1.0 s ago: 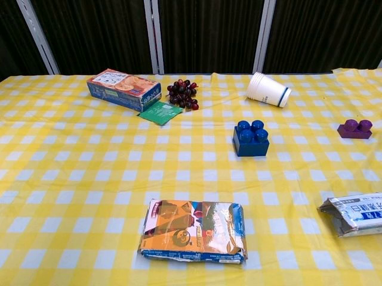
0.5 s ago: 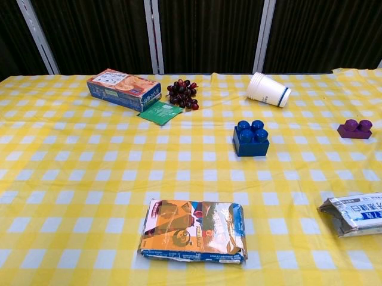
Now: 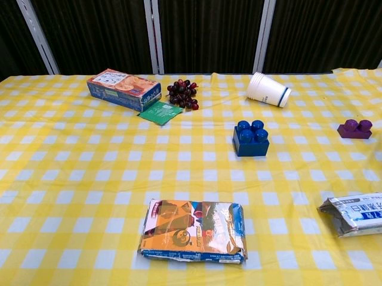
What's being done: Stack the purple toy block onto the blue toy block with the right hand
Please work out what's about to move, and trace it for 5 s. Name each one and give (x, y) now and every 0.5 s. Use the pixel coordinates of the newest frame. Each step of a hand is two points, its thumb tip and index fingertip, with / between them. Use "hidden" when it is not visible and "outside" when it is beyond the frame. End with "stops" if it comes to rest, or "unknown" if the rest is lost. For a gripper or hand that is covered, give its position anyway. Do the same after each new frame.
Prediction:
purple toy block: (355, 129) (355, 129) (355, 129) (355, 129) (355, 129) (355, 129) (355, 129) (356, 130) (355, 130) (349, 124) (307, 131)
right robot hand: outside outside (373, 122)/(358, 97) (368, 132)/(352, 111) (364, 138)/(350, 120) (360, 137)/(349, 121) (357, 136)/(349, 121) (356, 135)/(348, 122) (352, 136)/(347, 122) (348, 129)/(342, 116) (308, 138)/(297, 123)

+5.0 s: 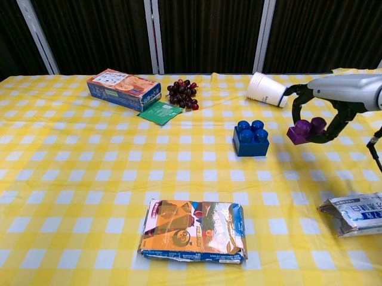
purple toy block: (307, 131) (274, 116) (260, 126) (258, 129) (254, 131) (254, 133) stops
right robot hand: (308, 138)/(297, 123) (275, 123)/(266, 107) (261, 132)/(254, 117) (257, 134)/(251, 119) (254, 136)/(248, 122) (254, 140)/(248, 124) (256, 142)/(249, 125) (257, 139)/(249, 125) (263, 139)/(250, 125) (286, 102)/(260, 66) outside

